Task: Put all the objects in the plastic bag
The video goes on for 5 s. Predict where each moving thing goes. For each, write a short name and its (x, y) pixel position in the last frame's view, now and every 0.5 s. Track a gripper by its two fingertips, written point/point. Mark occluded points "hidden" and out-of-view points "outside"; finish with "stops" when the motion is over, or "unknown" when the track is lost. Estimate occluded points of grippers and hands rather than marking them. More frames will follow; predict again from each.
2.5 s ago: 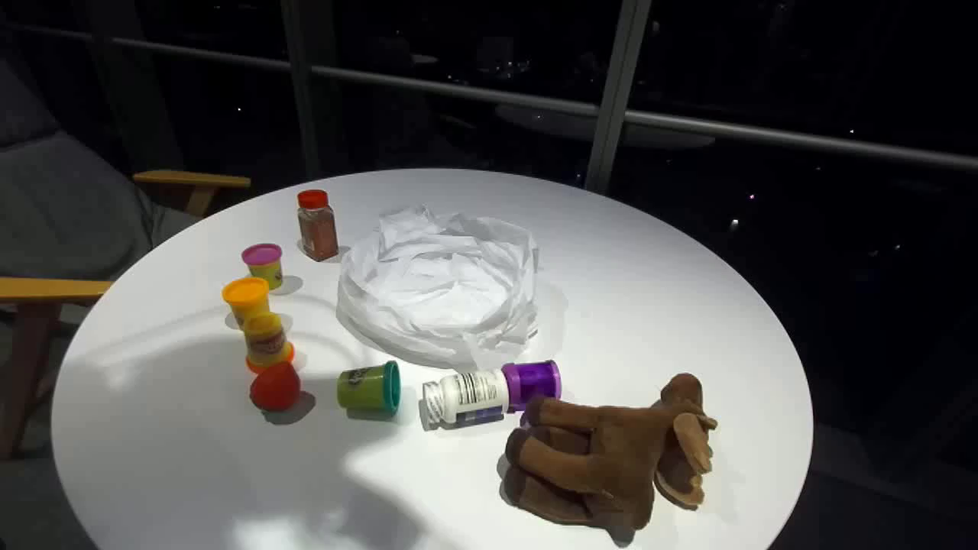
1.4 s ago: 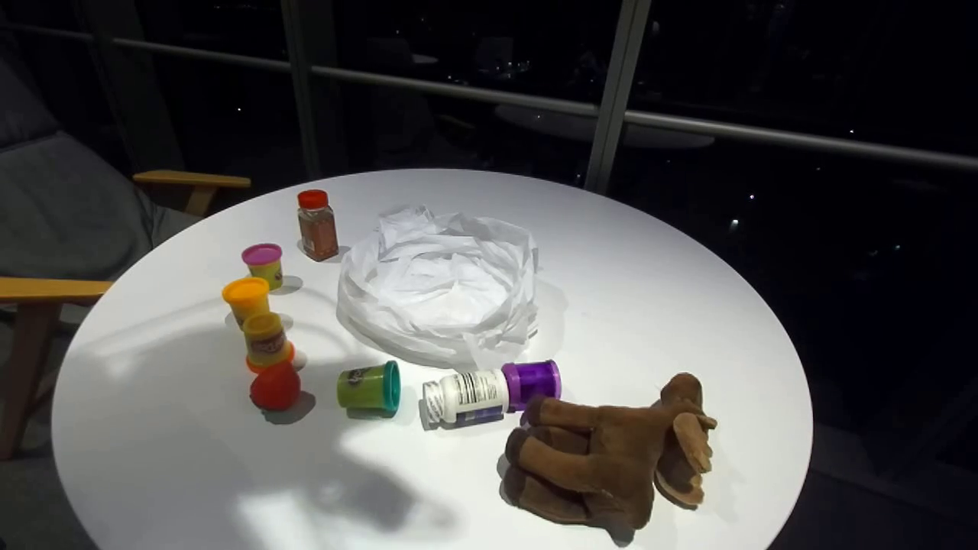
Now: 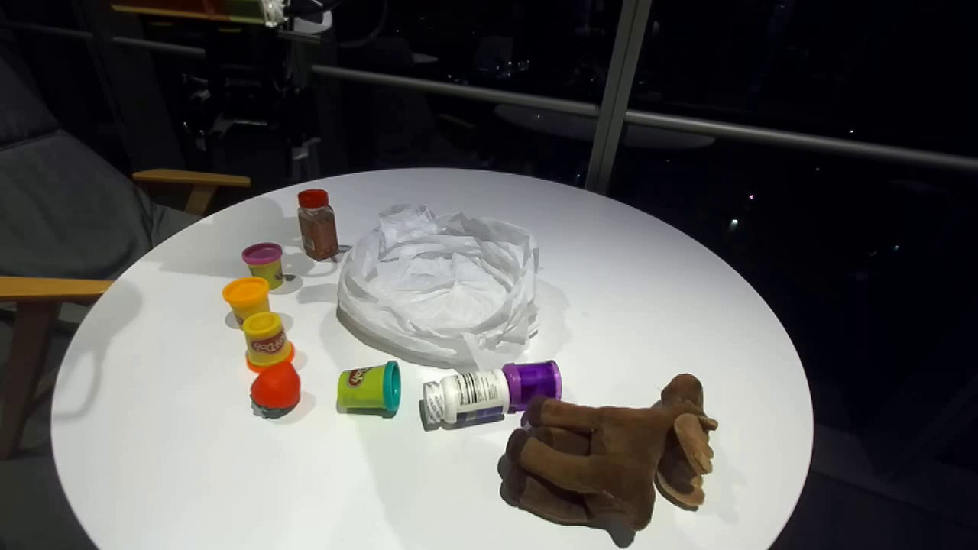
yellow Play-Doh tub with pink lid: (264, 266) (264, 266) (264, 266) (264, 266) (267, 259) (298, 240) (373, 242) (415, 254) (435, 273) (455, 292) (462, 299)
gripper: (293, 178)/(222, 172) (284, 237)/(226, 234) (289, 241)/(235, 243) (287, 259)/(236, 260) (278, 271)/(253, 272) (305, 235)/(280, 235) (386, 216)/(359, 215) (442, 297)/(419, 289) (472, 274)/(452, 265) (493, 281)/(454, 266) (482, 216)/(438, 203)

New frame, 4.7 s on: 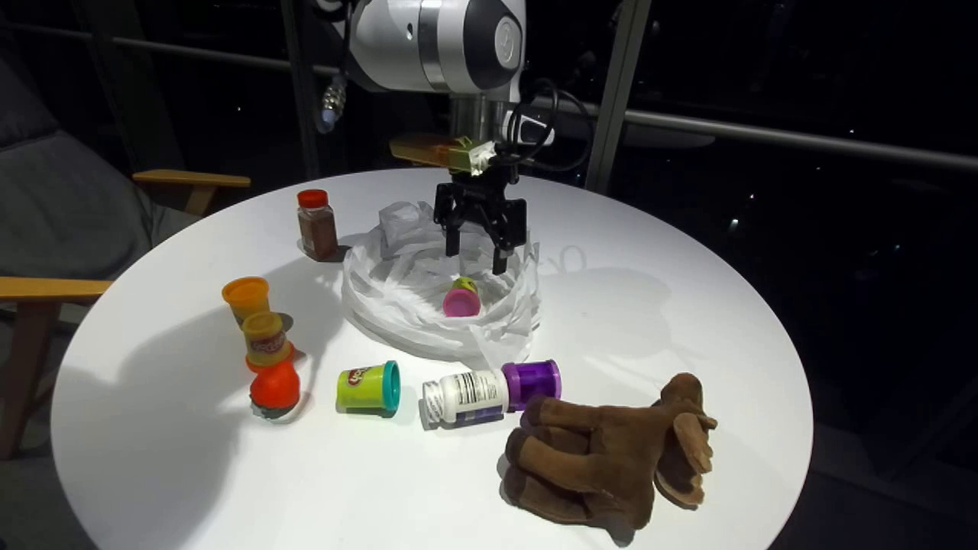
yellow tub with light orange lid: (248, 302) (248, 302) (248, 302) (248, 302) (248, 302) (247, 302) (300, 252) (374, 236) (442, 257) (449, 261) (452, 263)
gripper: (499, 274)/(455, 257) (450, 181)/(404, 172) (326, 174)/(268, 167) (295, 246)/(226, 240) (288, 285)/(216, 282) (270, 306)/(216, 305) (299, 275)/(263, 275) (427, 196)/(392, 194) (454, 262)/(426, 258) (461, 261)/(436, 256) (477, 254)/(434, 245)

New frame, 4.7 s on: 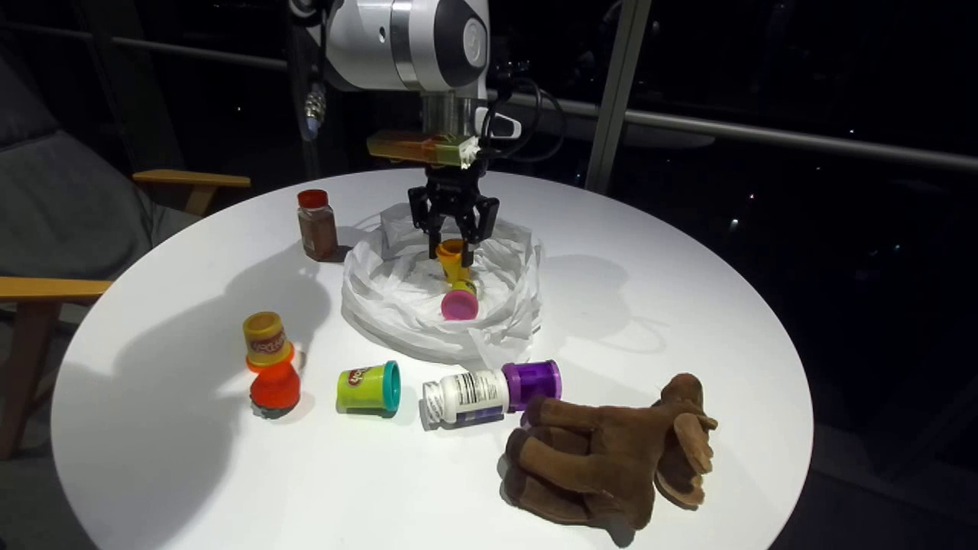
yellow Play-Doh tub with dark orange lid: (267, 344) (267, 344) (267, 344) (267, 344) (267, 344) (268, 344) (272, 344) (276, 344) (279, 342) (322, 243) (421, 207)
gripper: (466, 266)/(439, 259) (476, 220)/(429, 211) (415, 170)/(362, 163) (300, 231)/(238, 223) (261, 297)/(189, 290) (281, 333)/(209, 327) (292, 344)/(224, 335) (304, 341)/(253, 333) (295, 338)/(269, 334) (331, 242)/(306, 240) (445, 181)/(420, 180)

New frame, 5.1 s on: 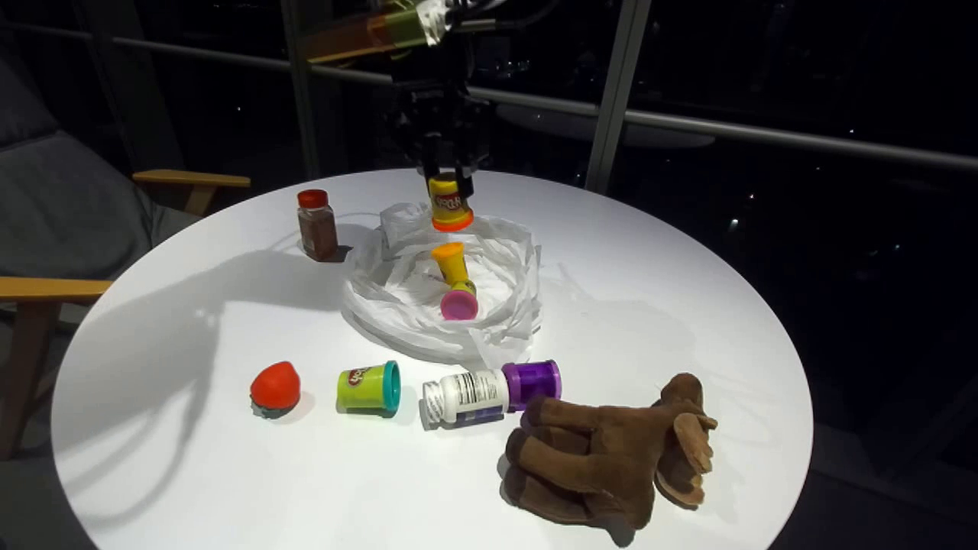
yellow Play-Doh tub with dark orange lid: (449, 203) (479, 239) (493, 264) (497, 277) stops
gripper: (465, 195)/(441, 195) (494, 240)/(473, 238) (506, 256)/(487, 253) (523, 254)/(484, 246) (484, 168)/(438, 159) (396, 148)/(354, 132) (349, 168)/(306, 153) (335, 179)/(292, 166) (339, 193)/(296, 181) (335, 209)/(297, 198) (327, 215)/(307, 210)

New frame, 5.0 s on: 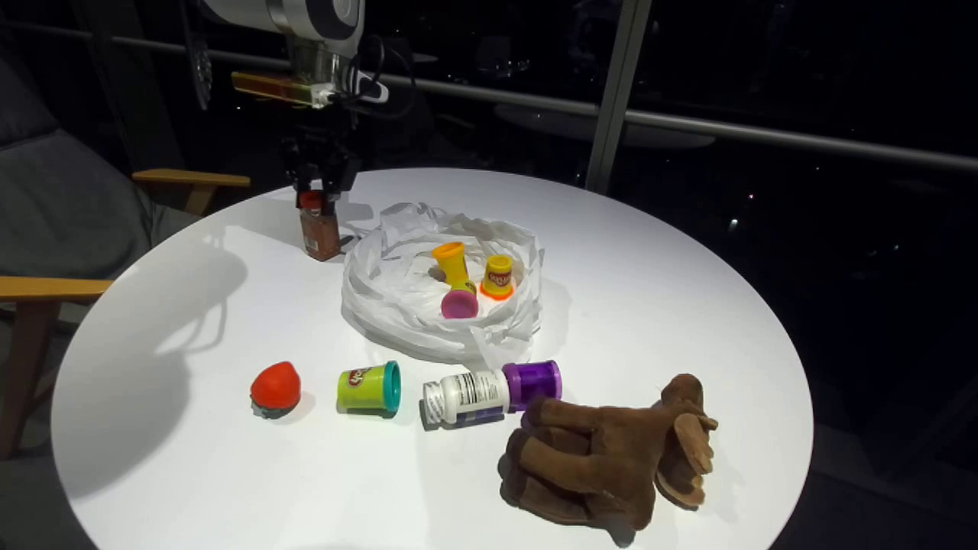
spice jar with red lid: (318, 226) (341, 183) (384, 160) (385, 217) (406, 235) (418, 238) (429, 240) stops
gripper: (327, 215)/(307, 210) (350, 167)/(329, 163) (394, 147)/(372, 144) (394, 206)/(372, 202) (416, 224)/(394, 221) (429, 230)/(409, 225) (470, 205)/(429, 197) (432, 160)/(381, 154) (341, 249)/(285, 239) (240, 356)/(177, 347) (220, 363)/(152, 357)

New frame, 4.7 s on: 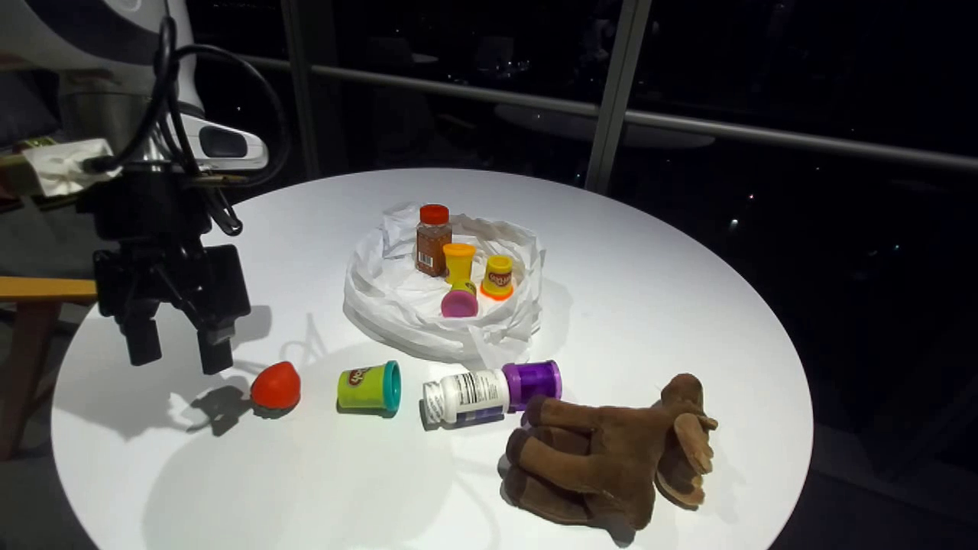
red toy strawberry: (275, 387) (275, 387) (275, 387) (275, 387) (276, 389) (285, 389) (318, 338) (369, 275) (410, 264) (422, 272) (422, 278)
gripper: (221, 367)/(153, 361) (220, 363)/(152, 357) (233, 365)/(176, 351) (252, 390)/(207, 366) (281, 416)/(244, 383) (288, 426)/(269, 405) (321, 372)/(305, 356) (378, 277)/(366, 265) (409, 289)/(403, 276) (423, 282)/(416, 262) (425, 277)/(416, 248)

